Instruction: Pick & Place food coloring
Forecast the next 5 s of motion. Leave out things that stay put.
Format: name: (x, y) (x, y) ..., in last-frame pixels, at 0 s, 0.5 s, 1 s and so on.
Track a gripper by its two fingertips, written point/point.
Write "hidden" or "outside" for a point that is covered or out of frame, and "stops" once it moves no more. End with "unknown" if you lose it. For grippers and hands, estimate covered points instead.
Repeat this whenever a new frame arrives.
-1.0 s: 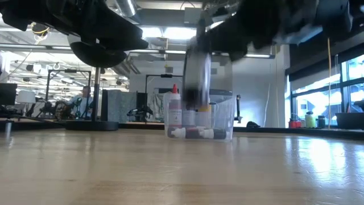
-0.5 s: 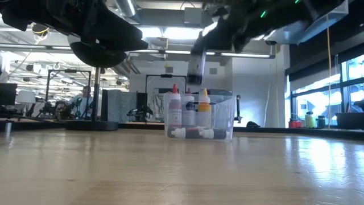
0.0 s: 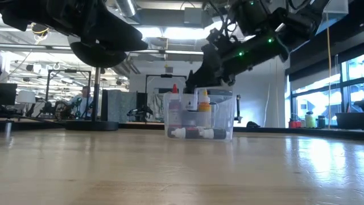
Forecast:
black food coloring bottle: (189, 97) (191, 105) (191, 109) stops
robot's left gripper: (147, 46)/(141, 37) (147, 47)/(141, 37) (147, 47)/(141, 37) (147, 47)/(141, 37) (147, 47)/(141, 37) (147, 47)/(141, 37) (147, 47)/(141, 37) (147, 47)/(141, 37) (147, 47)/(141, 37) (144, 57)/(138, 49) (123, 52)/(120, 42)
robot's right gripper: (187, 83)/(191, 85) (187, 94)/(191, 94) (187, 95)/(192, 96) (188, 97)/(193, 98) (188, 97)/(194, 98) (187, 96)/(193, 98) (187, 96)/(192, 98) (186, 93)/(191, 94) (184, 86)/(189, 87) (202, 59)/(205, 61) (252, 65)/(250, 69)

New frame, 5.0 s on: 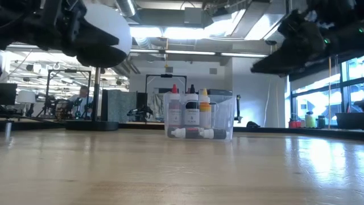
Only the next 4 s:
robot's left gripper: (123, 52)/(120, 42) (110, 53)/(108, 42) (103, 53)/(103, 44) (96, 54)/(97, 46) (95, 57)/(97, 50) stops
robot's right gripper: (252, 65)/(250, 69) (264, 70)/(262, 75) (272, 67)/(269, 72) (278, 77)/(277, 81) (278, 71)/(277, 74) stops

